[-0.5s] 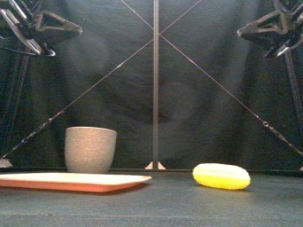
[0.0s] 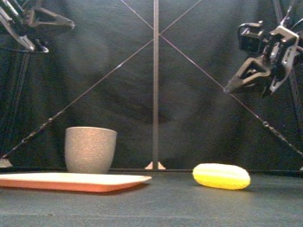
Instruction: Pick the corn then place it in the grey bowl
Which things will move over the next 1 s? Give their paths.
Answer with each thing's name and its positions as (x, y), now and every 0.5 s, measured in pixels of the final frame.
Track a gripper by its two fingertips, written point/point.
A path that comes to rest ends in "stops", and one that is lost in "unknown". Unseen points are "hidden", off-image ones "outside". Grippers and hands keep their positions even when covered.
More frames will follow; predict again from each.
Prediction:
right gripper: (225, 90)/(227, 91) (211, 115)/(214, 117) (213, 137)/(217, 159)

